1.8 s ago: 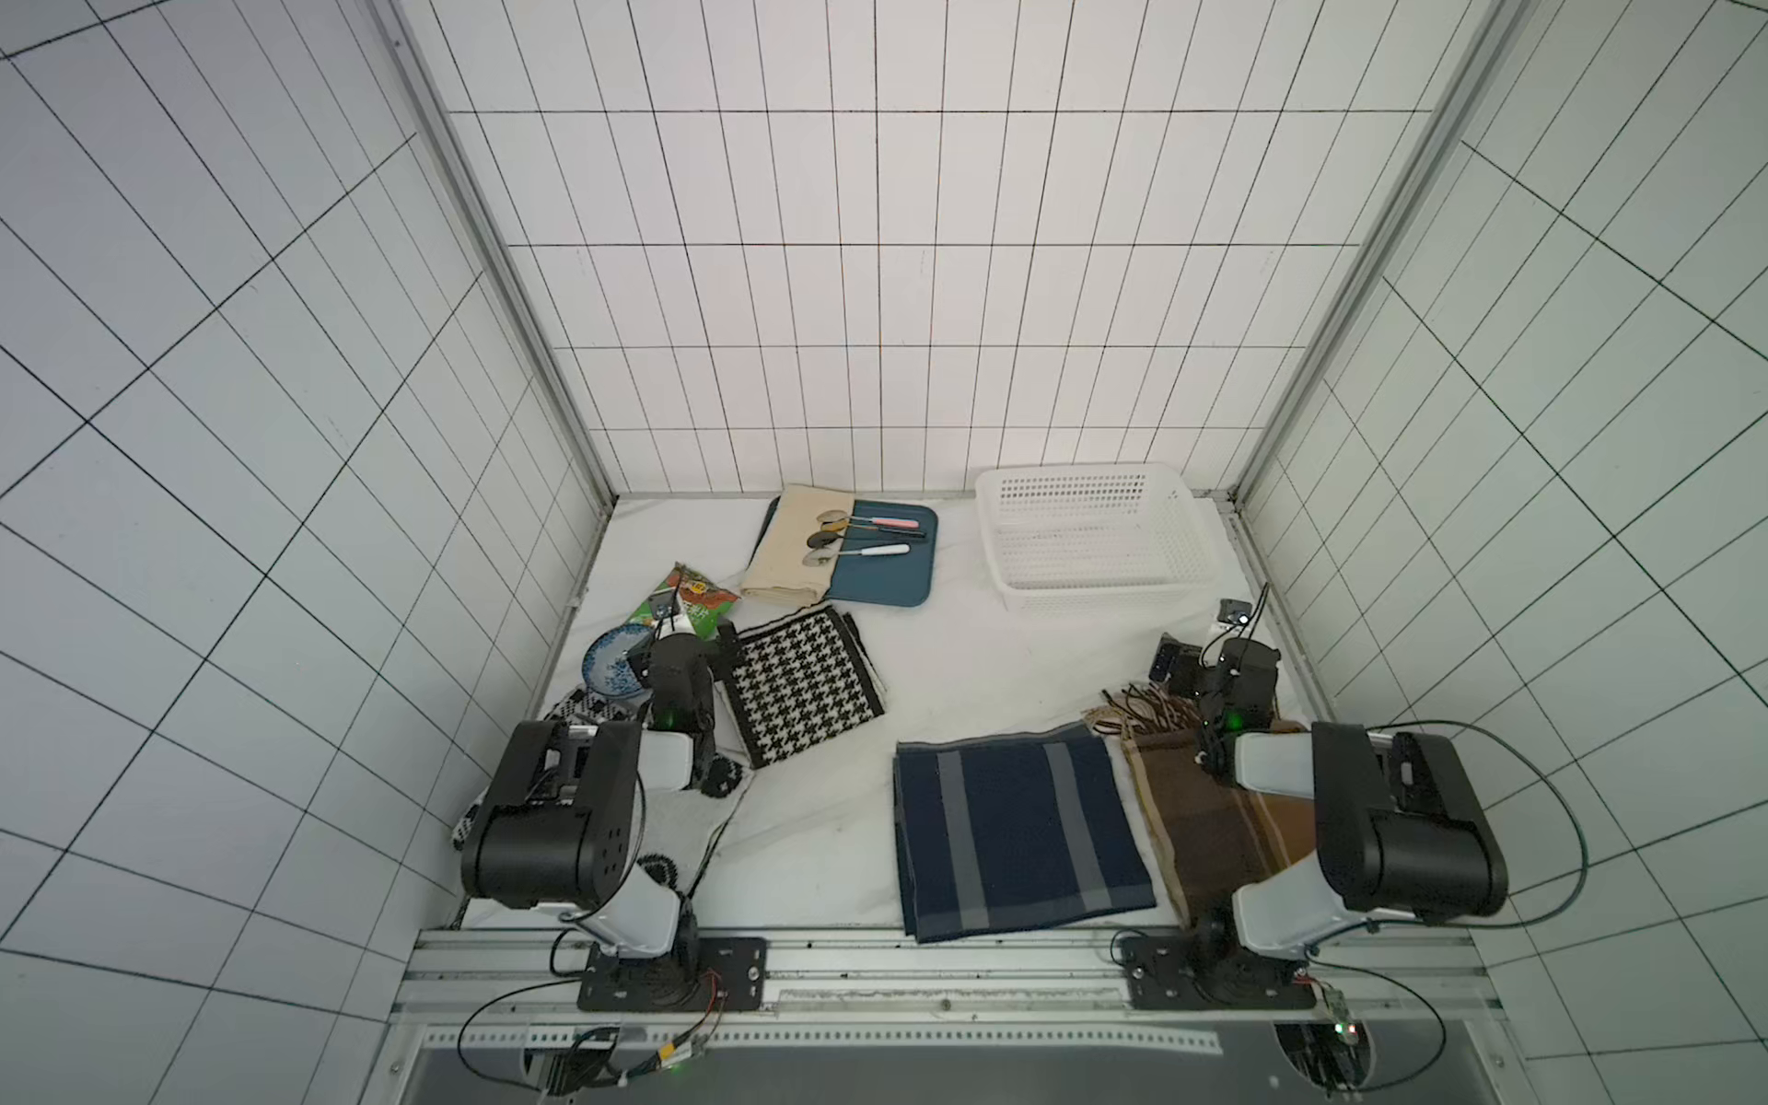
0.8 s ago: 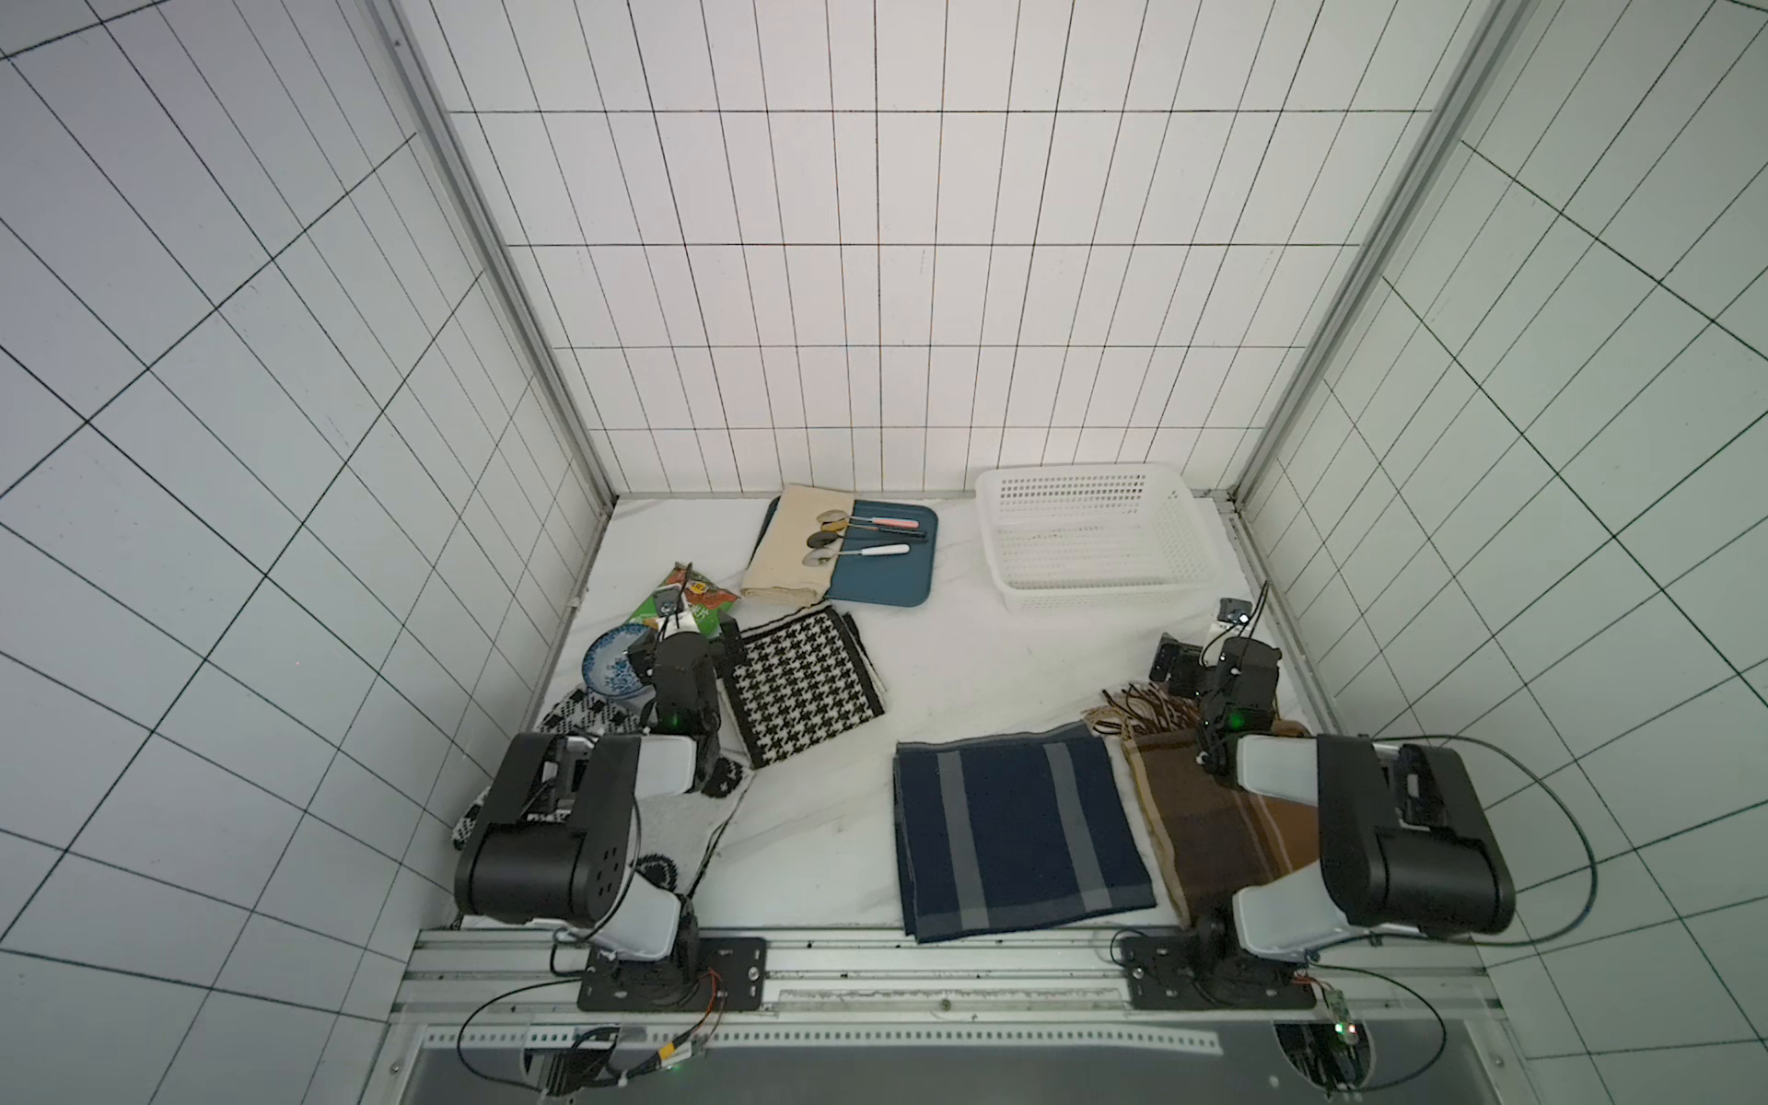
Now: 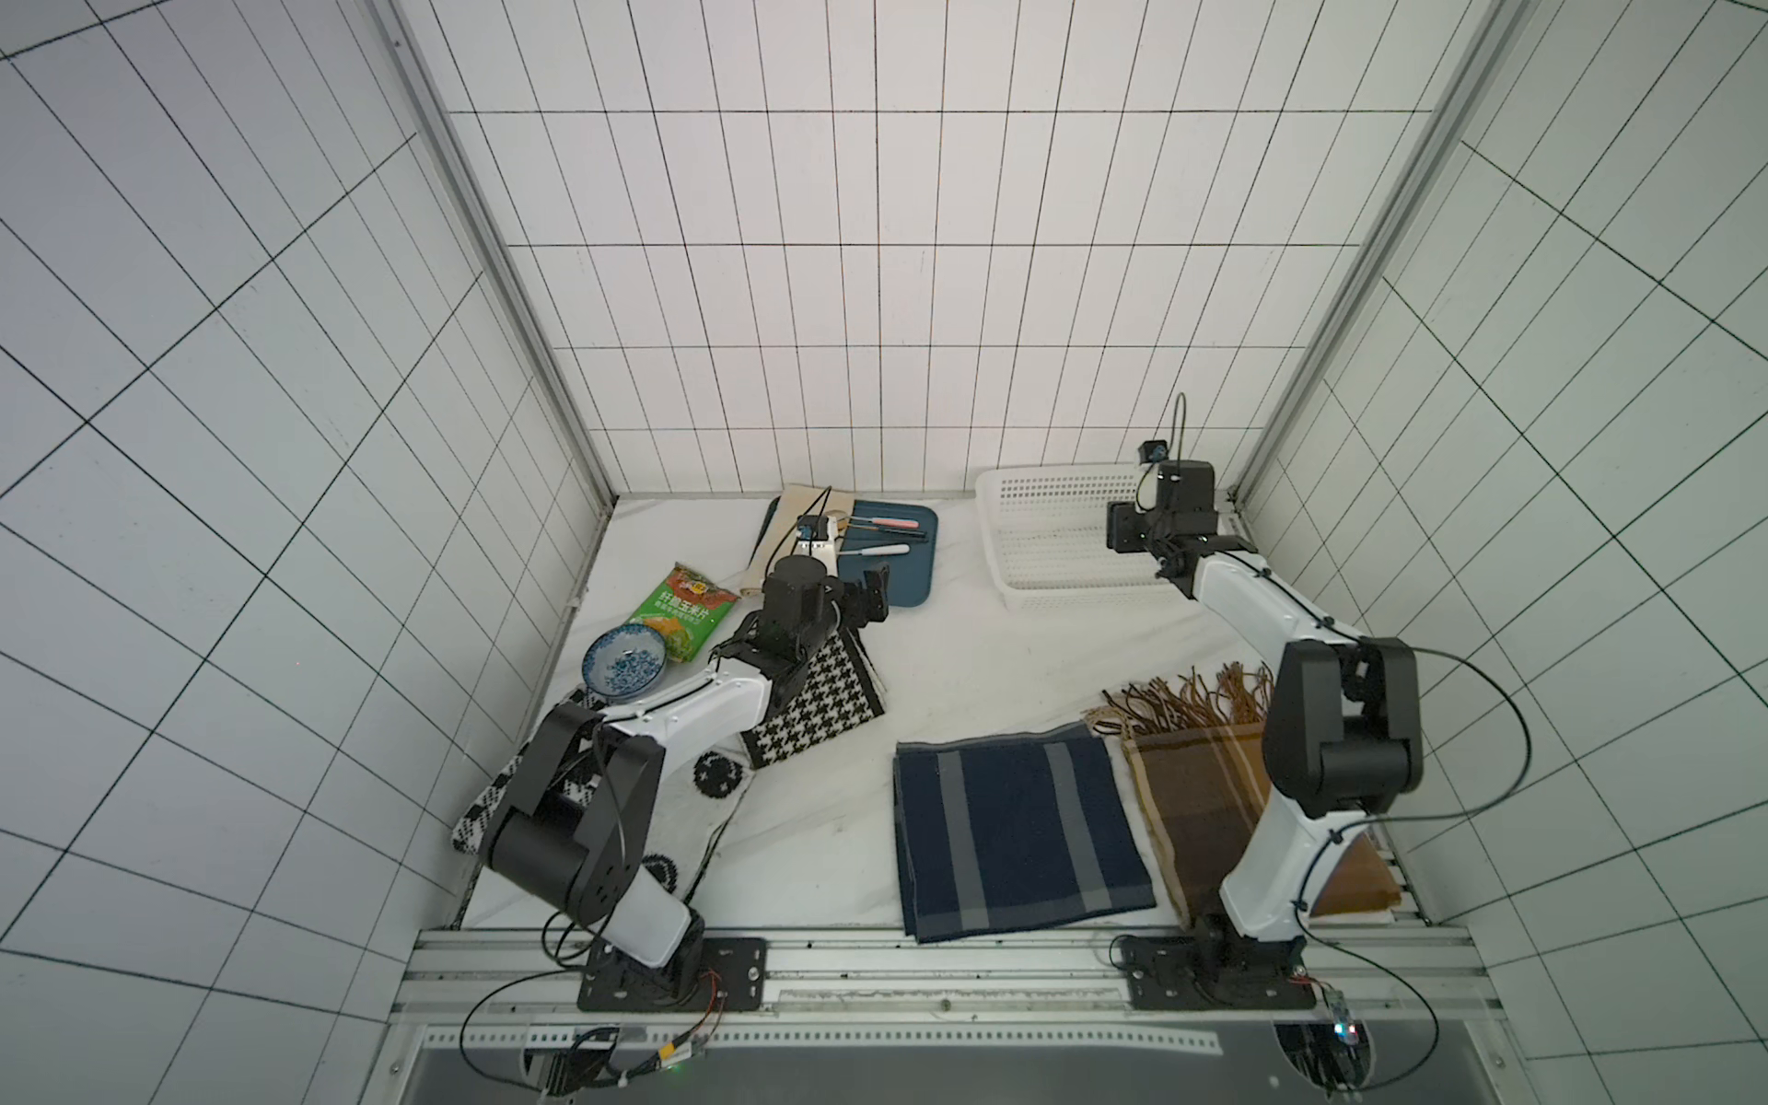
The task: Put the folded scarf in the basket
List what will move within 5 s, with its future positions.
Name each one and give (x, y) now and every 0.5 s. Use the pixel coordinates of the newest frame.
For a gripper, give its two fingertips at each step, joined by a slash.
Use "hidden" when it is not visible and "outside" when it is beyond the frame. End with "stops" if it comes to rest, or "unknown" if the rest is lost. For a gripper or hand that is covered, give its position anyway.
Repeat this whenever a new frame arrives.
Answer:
white plastic basket: (1094, 528) (1082, 534) (1052, 544) (1048, 544) (1047, 552) (1033, 570) (1003, 599) (985, 617) stops
robot's left gripper: (826, 566)/(886, 568) (862, 574)/(914, 573) (884, 586)/(929, 583) (941, 601)/(977, 598) (950, 608)/(955, 608) (932, 630)/(938, 629) (896, 669)/(902, 668) (864, 682)/(875, 679) (842, 686)/(883, 679) (836, 648)/(888, 644) (846, 659)/(877, 657)
robot's right gripper: (1111, 513)/(1154, 510) (1005, 573)/(1027, 559) (961, 588)/(980, 582) (1007, 602)/(1031, 596) (1013, 649)/(1036, 642) (1026, 644)/(1049, 638) (1035, 639)/(1059, 632) (1033, 644)/(1059, 637) (1032, 651)/(1064, 642) (1078, 650)/(1115, 644) (1100, 657)/(1128, 654)

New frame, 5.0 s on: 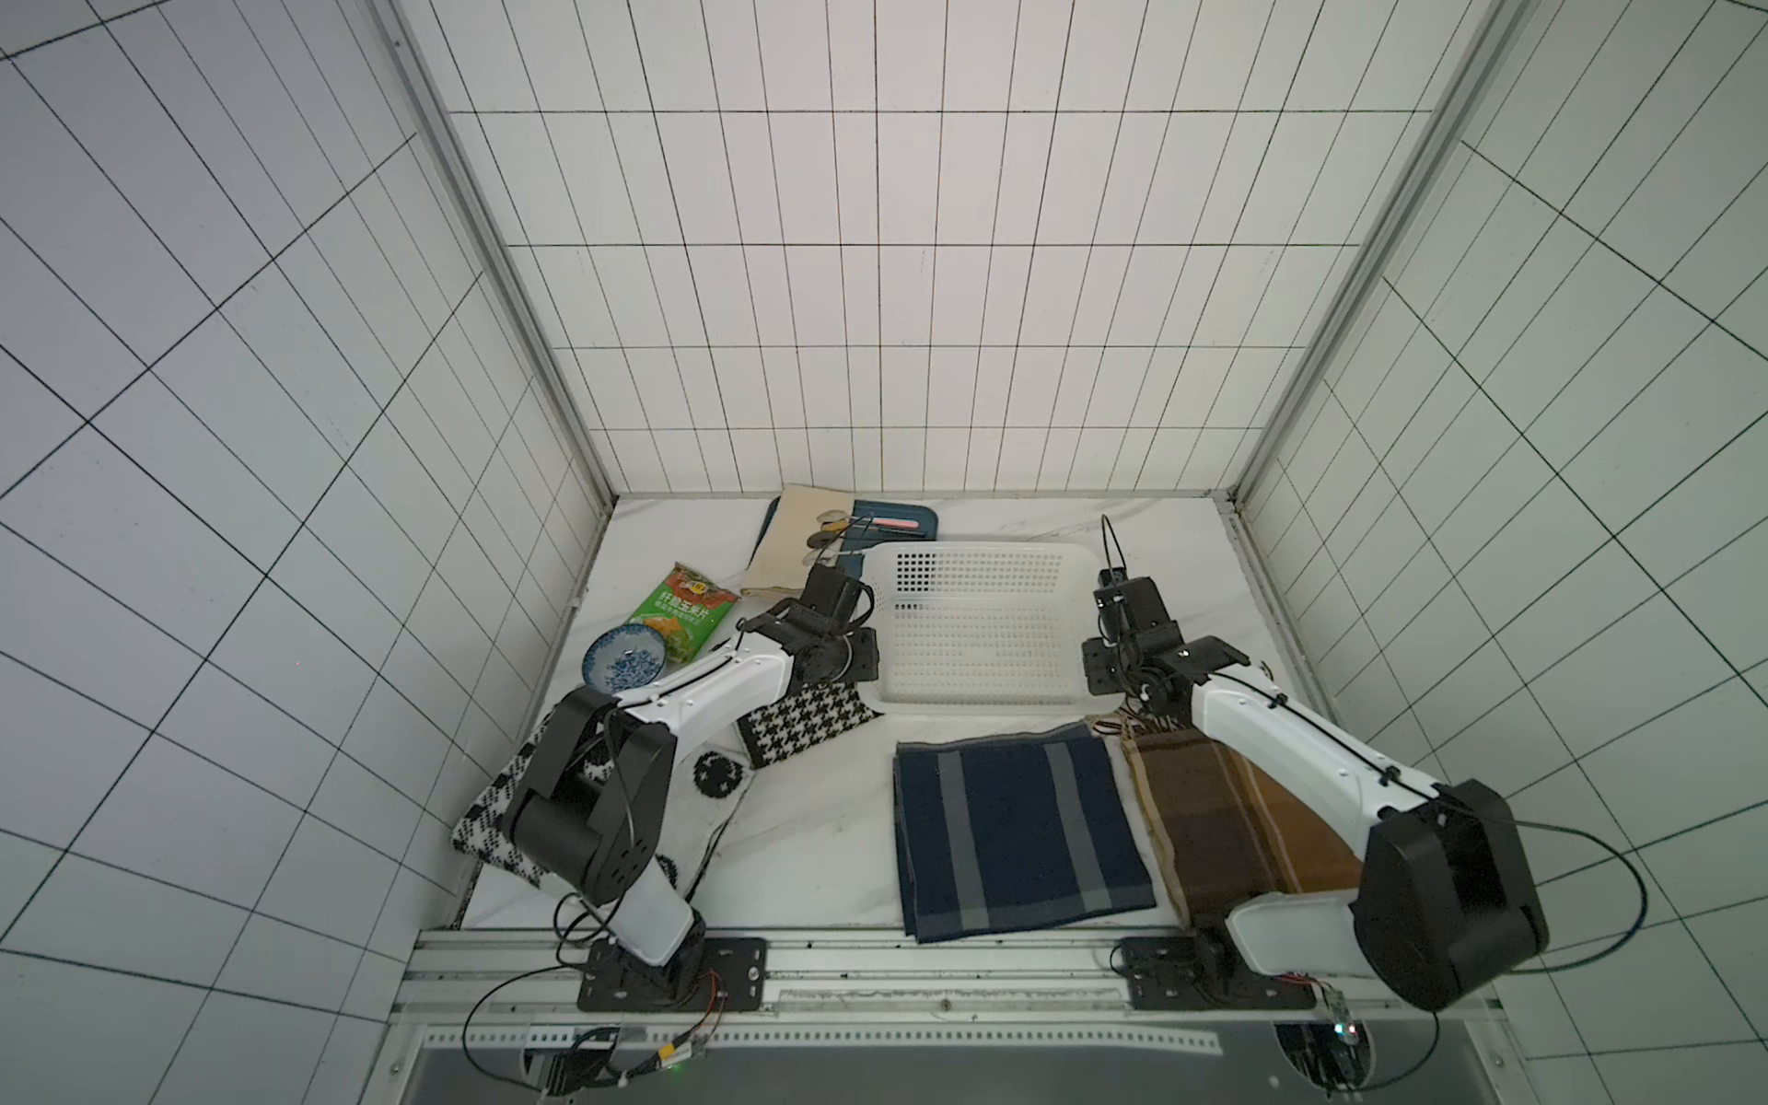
navy scarf with grey stripes: (1017, 829) (1019, 838) (1019, 840) (1019, 840) (1021, 840) (1015, 839) (979, 835) (950, 829) stops
robot's left gripper: (846, 659)/(877, 657) (875, 676)/(886, 675) (849, 675)/(883, 673) (849, 736)/(893, 741) (877, 800)/(927, 812) (924, 796)/(933, 798) (869, 789)/(873, 789) (850, 790)/(867, 790) (844, 789)/(875, 789) (863, 788)/(888, 789) (883, 800)/(887, 801)
robot's right gripper: (1100, 657)/(1128, 654) (1111, 662)/(1129, 661) (1104, 662)/(1129, 661) (1108, 646)/(1145, 645) (1107, 651)/(1145, 649) (1103, 653)/(1140, 650) (1069, 688)/(1103, 683) (1048, 784)/(1077, 777) (1034, 828)/(1069, 823) (1017, 832)/(1044, 831) (1029, 844)/(1034, 843)

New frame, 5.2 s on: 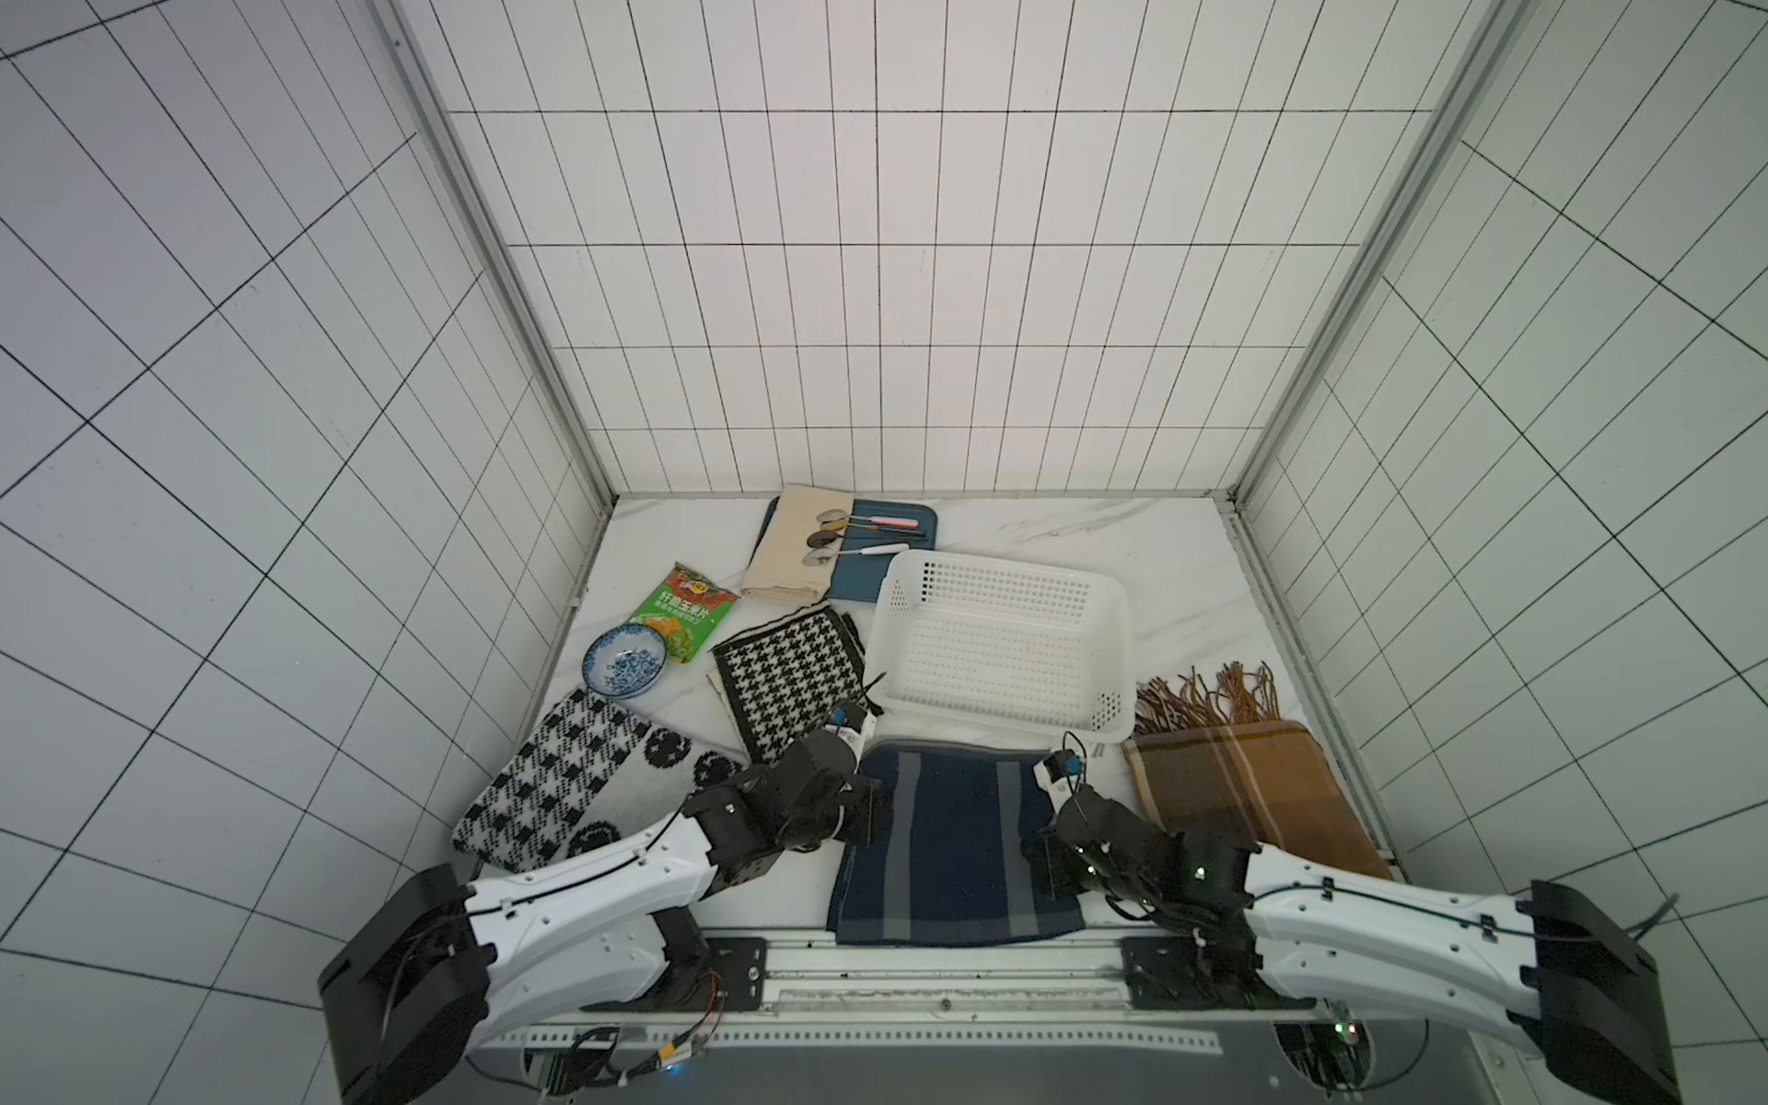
navy scarf with grey stripes: (953, 843) (947, 821) (961, 771) (982, 711) (1004, 650) (994, 646) stops
robot's left gripper: (886, 797)/(891, 798) (894, 767)/(898, 768) (909, 669)/(914, 669) (941, 577)/(945, 577) (943, 593)/(947, 593) (929, 599)/(933, 599) (899, 595)/(940, 594) (907, 569)/(949, 572) (909, 610)/(944, 608) (904, 611)/(942, 608) (812, 605)/(853, 595)
robot's right gripper: (1024, 848)/(1030, 847) (1010, 831)/(1016, 828) (1046, 762)/(1053, 759) (1083, 666)/(1090, 666) (1075, 651)/(1081, 651) (1057, 666)/(1080, 668) (1058, 656)/(1087, 654) (1040, 652)/(1063, 650) (1047, 646)/(1070, 645) (1054, 604)/(1081, 603) (1033, 665)/(1060, 657)

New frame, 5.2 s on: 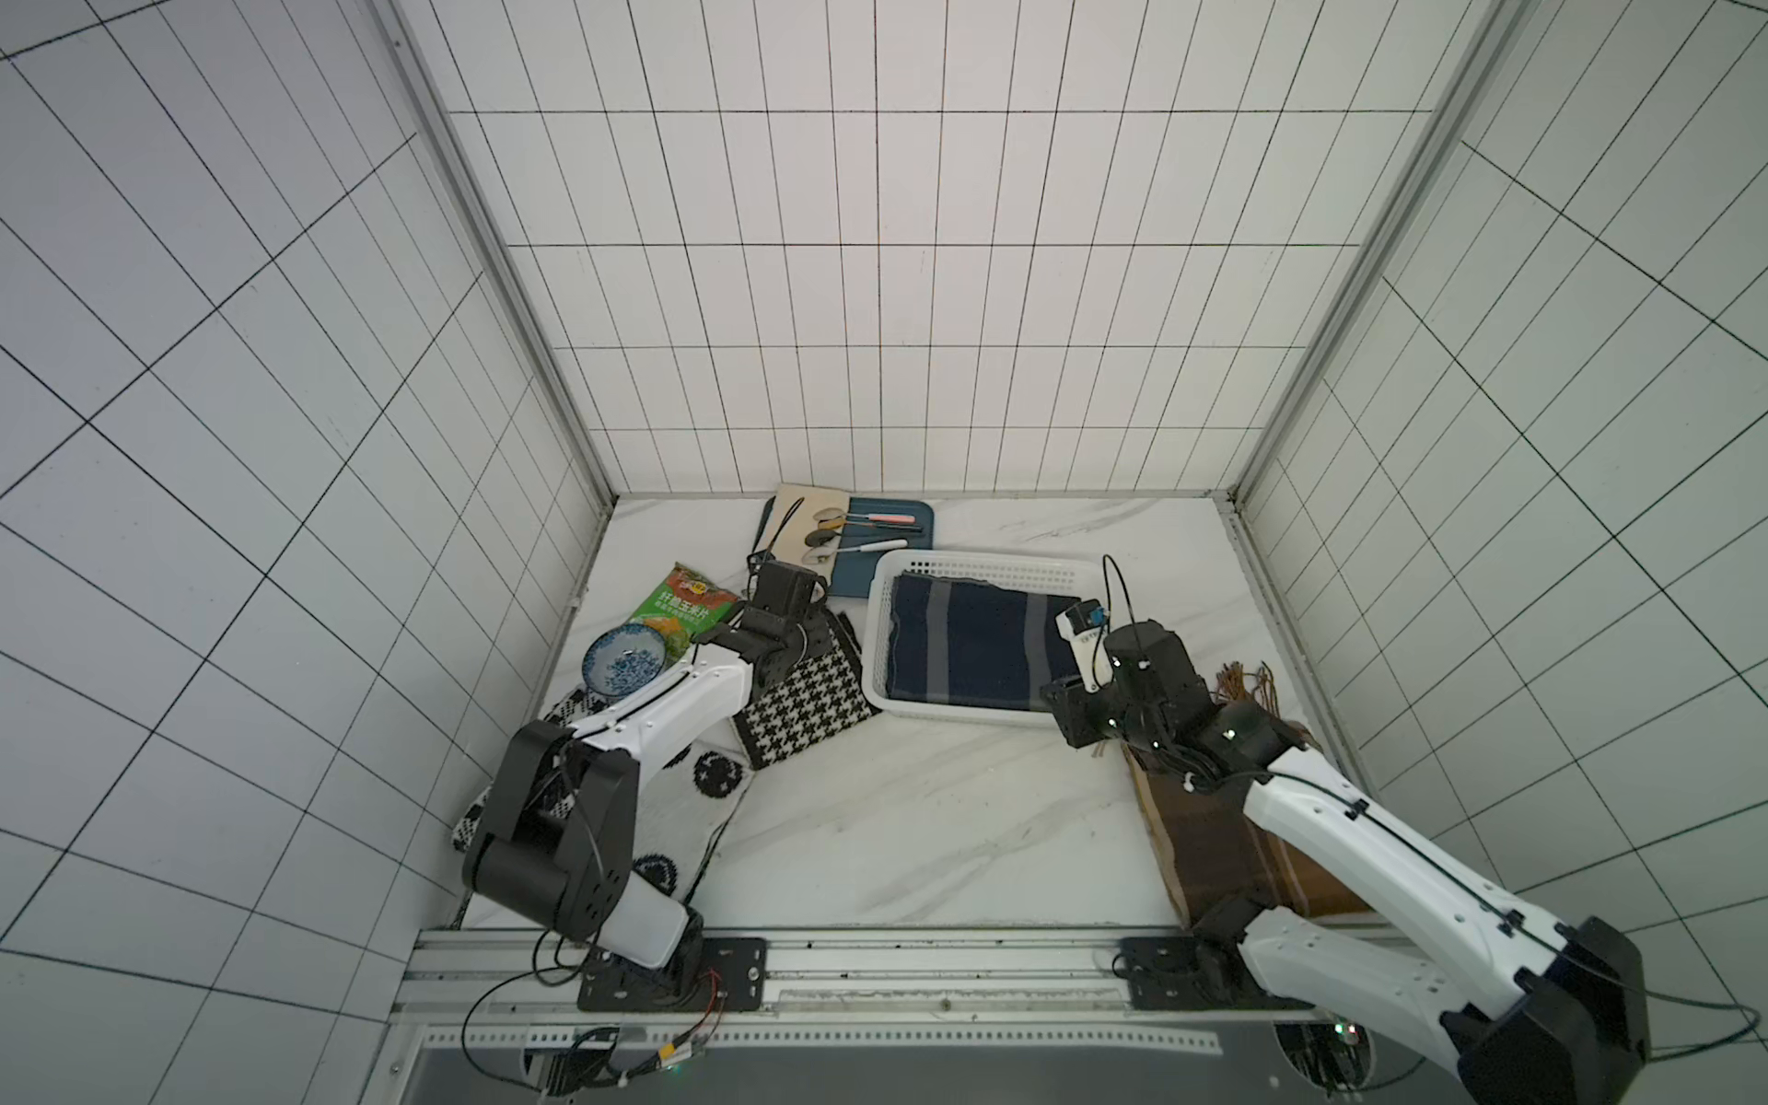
white plastic basket: (994, 635) (994, 635) (994, 635) (1014, 628) (1025, 617) stops
black-edged houndstooth scarf: (796, 685) (801, 693) (818, 743) (865, 788) (884, 807) (899, 822) (889, 827) (884, 829) (888, 827) (910, 820) (931, 812)
robot's left gripper: (790, 634)/(815, 625) (797, 679)/(819, 669) (821, 732)/(843, 725) (879, 781)/(903, 778) (884, 786)/(906, 784) (900, 809)/(927, 811) (891, 806)/(930, 811) (842, 811)/(880, 815) (841, 815)/(878, 819) (840, 811)/(883, 816) (818, 818)/(871, 820)
robot's right gripper: (1040, 693)/(1063, 685) (1038, 697)/(1062, 689) (1033, 709)/(1057, 702) (1020, 728)/(1043, 720) (993, 733)/(1013, 726) (971, 734)/(995, 724) (965, 791)/(994, 780) (953, 809)/(982, 797) (942, 816)/(972, 802) (939, 819)/(943, 816) (987, 809)/(991, 807)

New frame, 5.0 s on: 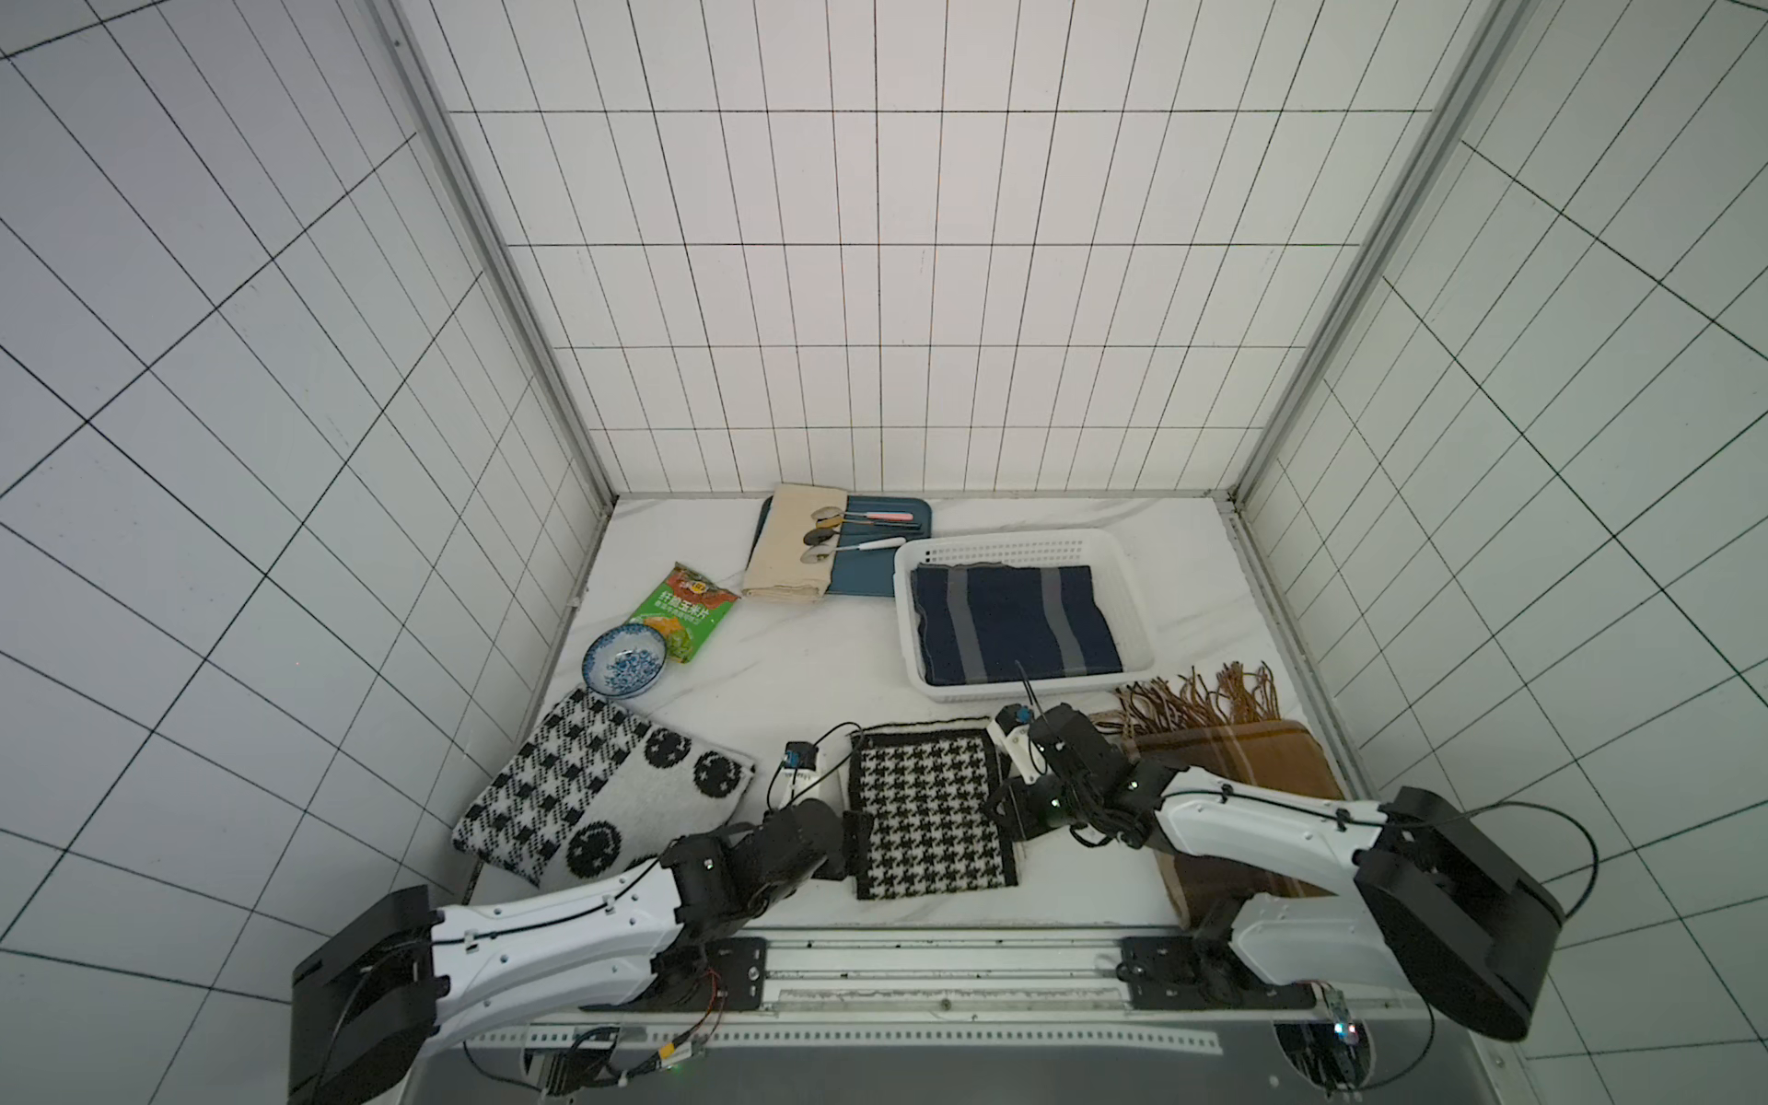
white plastic basket: (1025, 611) (1025, 611) (1025, 611) (1025, 611) (1026, 611) (1028, 611) (1022, 613) (1007, 617) (997, 619) stops
black-edged houndstooth scarf: (931, 812) (939, 811) (953, 803) (976, 725) (1003, 621) (1017, 617) (1010, 620) (995, 624) stops
robot's left gripper: (818, 818)/(871, 820) (891, 806)/(914, 806) (914, 809)/(921, 809) (946, 722)/(953, 723) (989, 592)/(995, 591) (985, 613)/(994, 612) (959, 626)/(990, 619) (945, 633)/(969, 629) (926, 614)/(960, 608) (885, 629)/(928, 624) (869, 741)/(910, 746)
robot's right gripper: (987, 809)/(991, 807) (988, 808)/(993, 807) (991, 814)/(996, 812) (1019, 740)/(1024, 738) (1048, 596)/(1053, 596) (1056, 620)/(1068, 619) (1055, 615)/(1084, 611) (1053, 617)/(1081, 612) (1048, 603)/(1081, 595) (1068, 708)/(1105, 701) (1100, 760)/(1140, 756)

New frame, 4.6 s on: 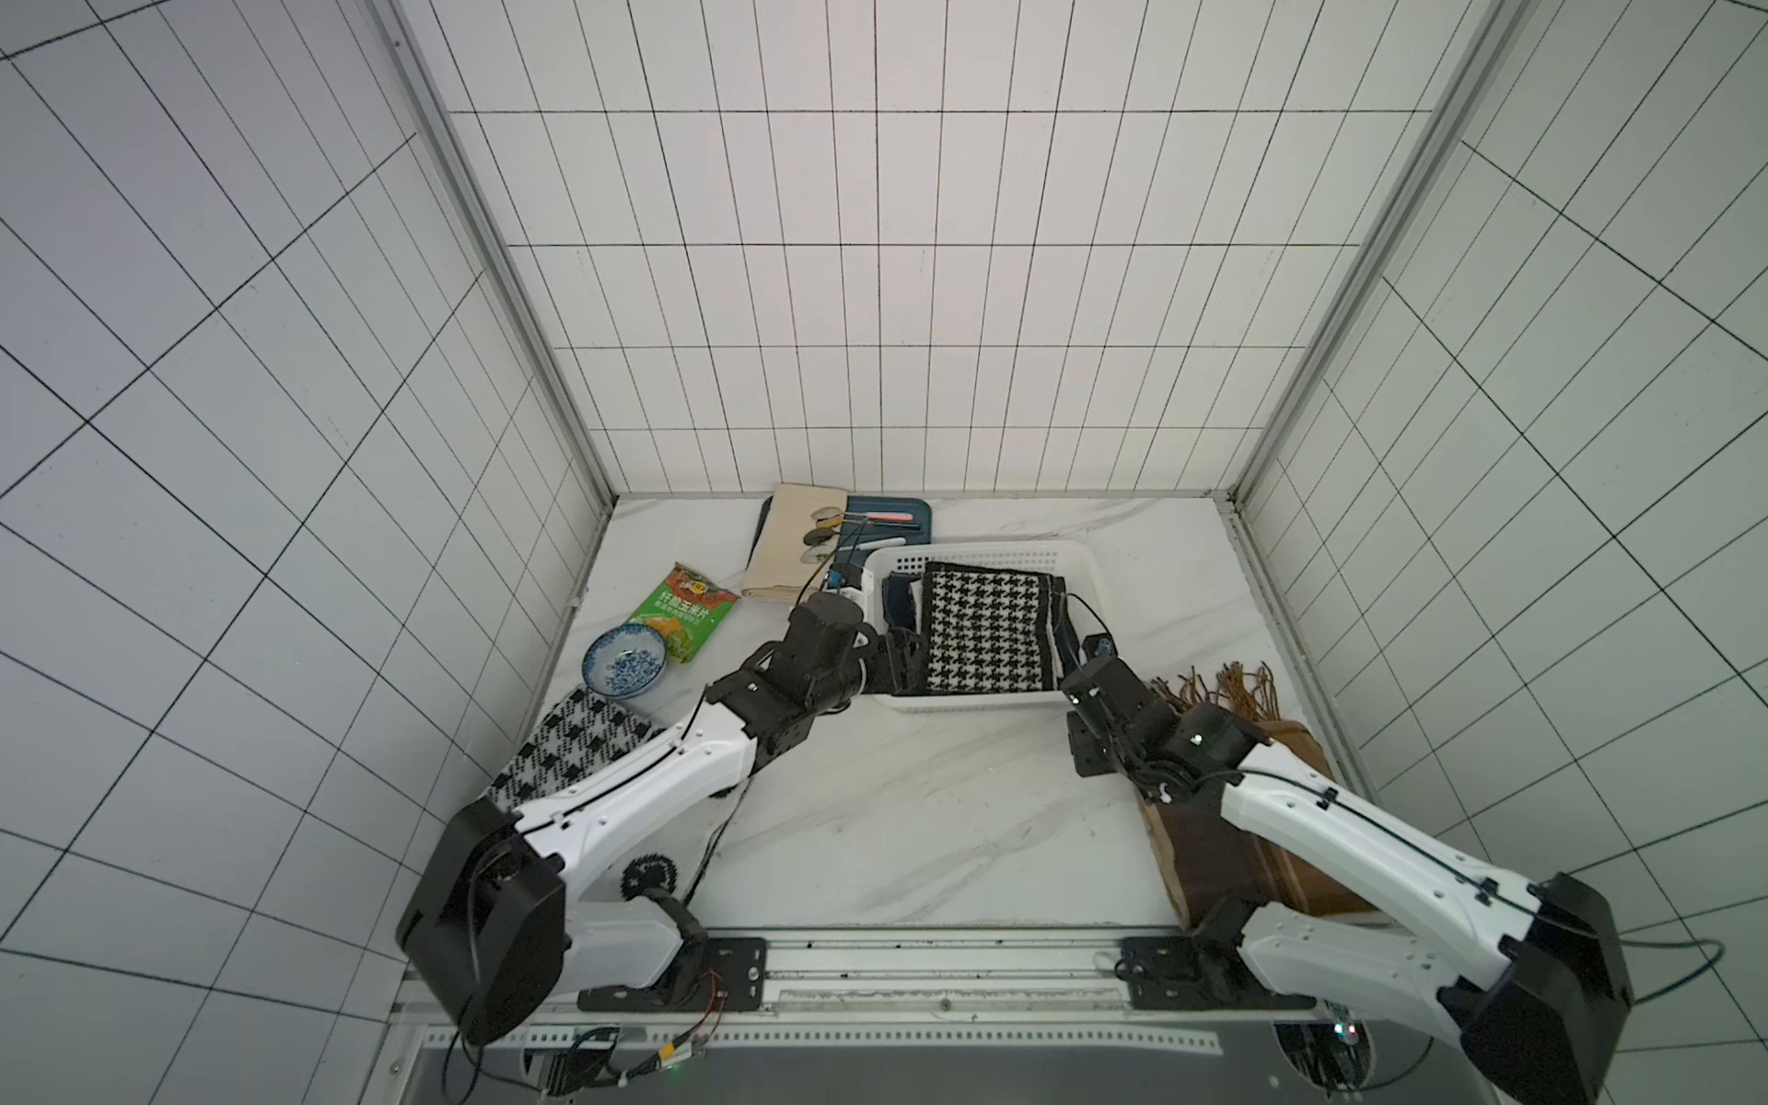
brown fringed scarf: (1249, 807) (1249, 807) (1246, 804) (1230, 802) (1211, 799) (1201, 798) (1189, 800) (1164, 803) (1135, 807) (1106, 815) (1086, 820)
robot's left gripper: (881, 646)/(924, 643) (867, 738)/(907, 745) (864, 750)/(902, 757) (865, 753)/(901, 761) (868, 758)/(905, 765) (869, 762)/(905, 770) (872, 768)/(907, 777) (872, 771)/(908, 780) (881, 780)/(917, 789) (882, 788)/(925, 799) (892, 807)/(937, 819)
robot's right gripper: (1078, 729)/(1116, 724) (1105, 755)/(1145, 753) (1126, 748)/(1132, 748) (1105, 750)/(1108, 750) (1060, 754)/(1086, 753) (1093, 816)/(1131, 811) (1120, 826)/(1129, 824) (1024, 790)/(1039, 787) (1067, 812)/(1083, 809) (1008, 841)/(1020, 837) (1020, 813)/(1034, 809)

